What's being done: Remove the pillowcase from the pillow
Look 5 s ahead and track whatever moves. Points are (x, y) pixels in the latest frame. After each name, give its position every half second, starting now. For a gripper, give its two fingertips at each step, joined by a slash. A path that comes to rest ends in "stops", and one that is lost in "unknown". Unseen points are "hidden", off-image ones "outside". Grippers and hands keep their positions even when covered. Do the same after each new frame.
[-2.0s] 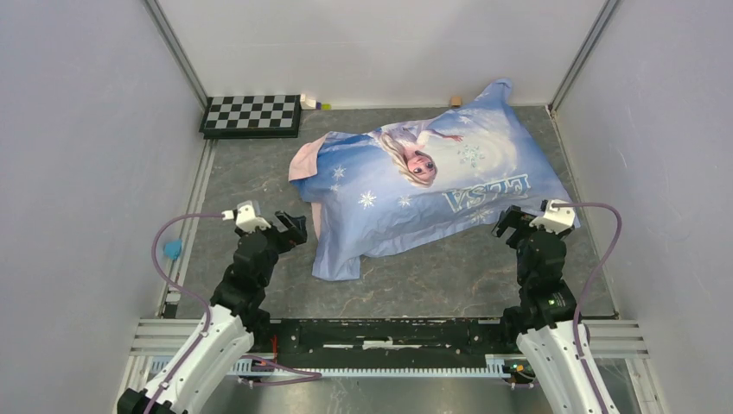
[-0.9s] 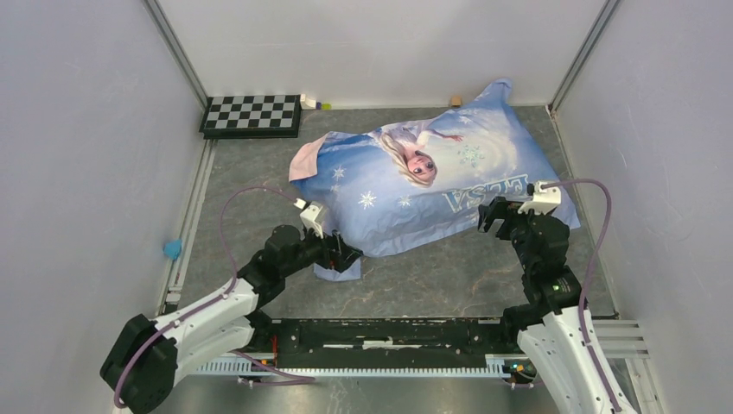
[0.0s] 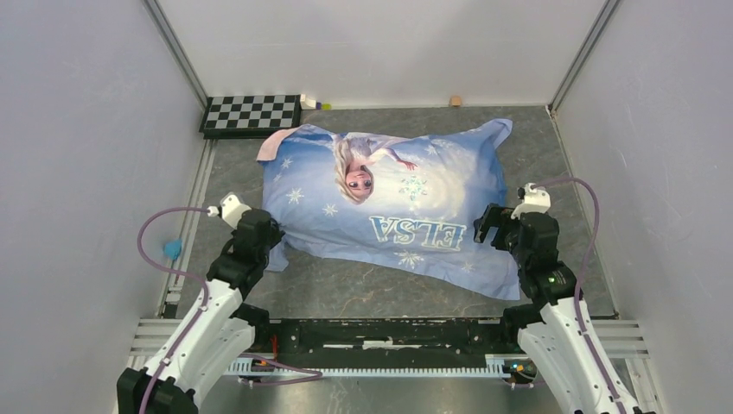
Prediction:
blue and pink pillowcase: (392, 205) (387, 202) (379, 211) (367, 227) (373, 174) (373, 190) (373, 189) (373, 189) (425, 187) (432, 186) (432, 186)
white pillow: hidden hidden hidden hidden (376, 167) (376, 188) (376, 187) (376, 186) (424, 183) (431, 183) (431, 183)
robot's left gripper: (272, 224)/(272, 224) (271, 222)/(271, 222) (267, 212)/(267, 212) (243, 177)/(243, 177) (276, 159)/(307, 144) (264, 193)/(294, 180) (266, 210)/(291, 191) (290, 210)/(297, 203) (358, 232)/(363, 231) (326, 243)/(346, 239) (326, 227)/(353, 224)
robot's right gripper: (474, 222)/(507, 226) (468, 245)/(498, 250) (491, 213)/(491, 213) (524, 160)/(524, 160) (459, 154)/(492, 153) (453, 180)/(483, 170) (444, 199)/(471, 187) (443, 204)/(470, 192) (438, 207)/(463, 192) (399, 228)/(423, 207) (388, 229)/(413, 206)

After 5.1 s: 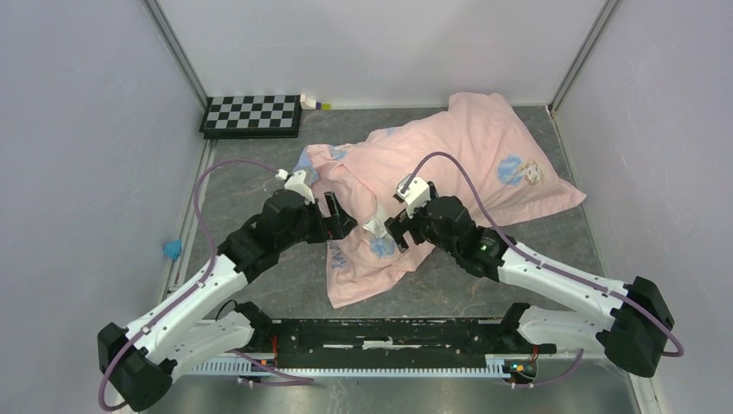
white pillow: (431, 183) (431, 183) (425, 184) (420, 189) (418, 192) (421, 190) (424, 189) stops
robot's left gripper: (328, 225)/(356, 222) (352, 214)/(378, 214) (323, 226)/(323, 226) (327, 239)/(327, 239) (331, 244)/(331, 244) stops
robot's right gripper: (388, 228)/(414, 204) (388, 210)/(416, 190) (423, 193)/(457, 182) (441, 187)/(475, 178) (381, 209)/(408, 185) (381, 201)/(408, 180) (440, 172)/(474, 164) (394, 203)/(420, 179) (358, 240)/(380, 216) (349, 236)/(377, 215) (379, 218)/(379, 218)

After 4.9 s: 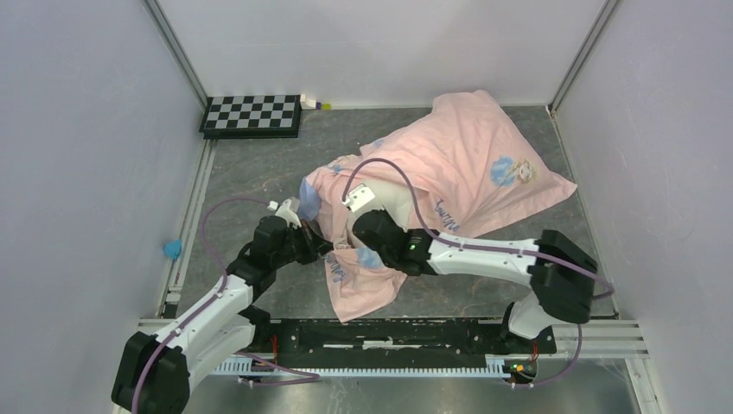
robot's left gripper: (333, 245)/(333, 245) (340, 240)/(340, 240) (339, 256)/(356, 253) (340, 254)/(351, 238) (359, 259)/(365, 251) (363, 285)/(366, 283) (363, 270)/(366, 267) (331, 244)/(349, 236) (330, 230)/(357, 234) (329, 210)/(359, 215) (311, 193)/(327, 191)
robot's right gripper: (378, 219)/(378, 219) (392, 205)/(392, 204) (381, 202)/(381, 201) (374, 204)/(374, 203) (372, 205)/(372, 205) (372, 205)/(372, 205) (386, 198)/(386, 198) (402, 206)/(402, 206) (392, 209)/(392, 209) (389, 212)/(389, 212) (398, 218)/(398, 218)

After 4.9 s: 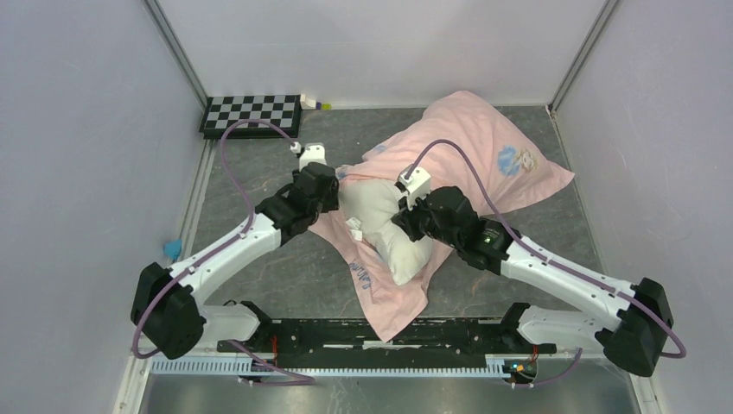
blue and pink pillowcase: (440, 193) (448, 193) (448, 193) (442, 196) (438, 195) (438, 194) (438, 194) (438, 194) (437, 193) (430, 194) (423, 195)
white pillow: (431, 190) (431, 193) (425, 199) (417, 204) (410, 206) (409, 206) (407, 206) (408, 205) (407, 202) (396, 201) (386, 200)
robot's left gripper: (316, 194)/(333, 194) (316, 204)/(328, 200) (336, 195)/(347, 191) (315, 174)/(337, 160) (303, 211)/(320, 194) (335, 251)/(353, 236) (333, 259)/(354, 242) (327, 265)/(347, 247) (358, 249)/(365, 242) (325, 229)/(325, 229) (302, 219)/(302, 219)
robot's right gripper: (394, 217)/(394, 217) (418, 212)/(418, 211) (404, 214)/(405, 214) (389, 235)/(389, 234) (366, 238)/(369, 233) (370, 220)/(395, 198) (390, 217)/(419, 196) (394, 215)/(423, 195) (402, 211)/(432, 192) (426, 197)/(453, 187) (439, 191)/(469, 185)

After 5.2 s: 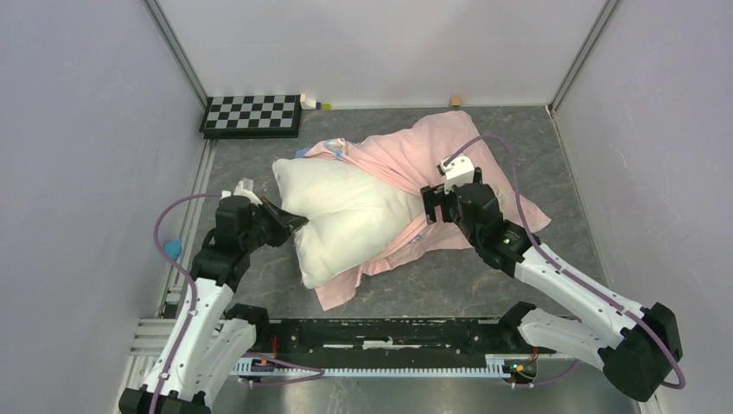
blue and pink pillowcase: (420, 196) (422, 198) (423, 199) (423, 195) (424, 188) (425, 181) (426, 180) (434, 177) (436, 179) (441, 182) (444, 183)
white pillow: (383, 200) (380, 200) (379, 200) (379, 197) (378, 192) (377, 188) (380, 187) (393, 192) (399, 208) (406, 218) (411, 223)
robot's left gripper: (305, 219)/(305, 219) (307, 219)/(307, 219) (307, 218)/(307, 218) (307, 218)/(307, 218) (307, 215)/(307, 215) (294, 196)/(294, 196) (306, 202)/(306, 202) (332, 212)/(332, 212) (340, 243)/(340, 243) (355, 267)/(355, 267) (357, 270)/(357, 270)
robot's right gripper: (426, 198)/(458, 186) (394, 239)/(419, 214) (396, 267)/(423, 248) (383, 266)/(409, 250) (398, 239)/(398, 239) (453, 209)/(453, 209) (450, 216)/(460, 215) (445, 195)/(477, 186) (422, 173)/(451, 159) (381, 181)/(406, 159) (347, 198)/(367, 170)

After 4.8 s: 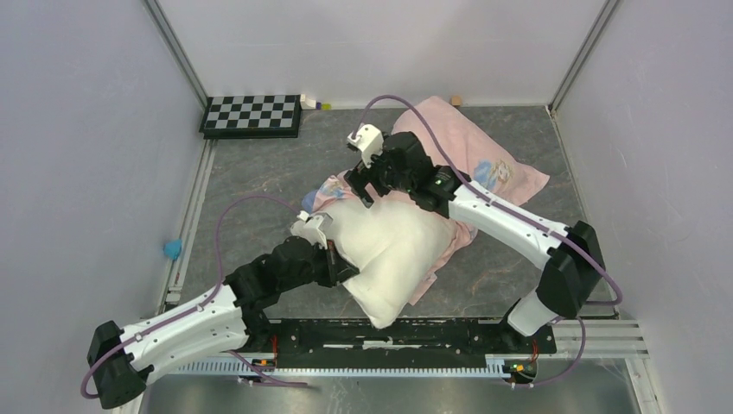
blue and pink pillowcase: (444, 183) (444, 183) (464, 191) (484, 199) (477, 206) (467, 208) (455, 206) (447, 206) (442, 206) stops
white pillow: (411, 223) (411, 223) (413, 222) (416, 222) (399, 211) (383, 200) (374, 201) (369, 203) stops
robot's left gripper: (358, 270)/(358, 270) (357, 269)/(357, 269) (355, 266)/(355, 266) (353, 260)/(353, 260) (333, 243)/(333, 243) (299, 204)/(299, 204) (291, 206)/(291, 206) (287, 211)/(287, 211) (290, 218)/(290, 218) stops
robot's right gripper: (354, 189)/(377, 163) (342, 199)/(360, 174) (384, 160)/(396, 152) (448, 140)/(465, 137) (462, 139)/(478, 138) (456, 125)/(488, 122) (429, 122)/(459, 111) (450, 161)/(483, 151) (457, 189)/(491, 182) (424, 208)/(453, 200) (404, 213)/(435, 201)

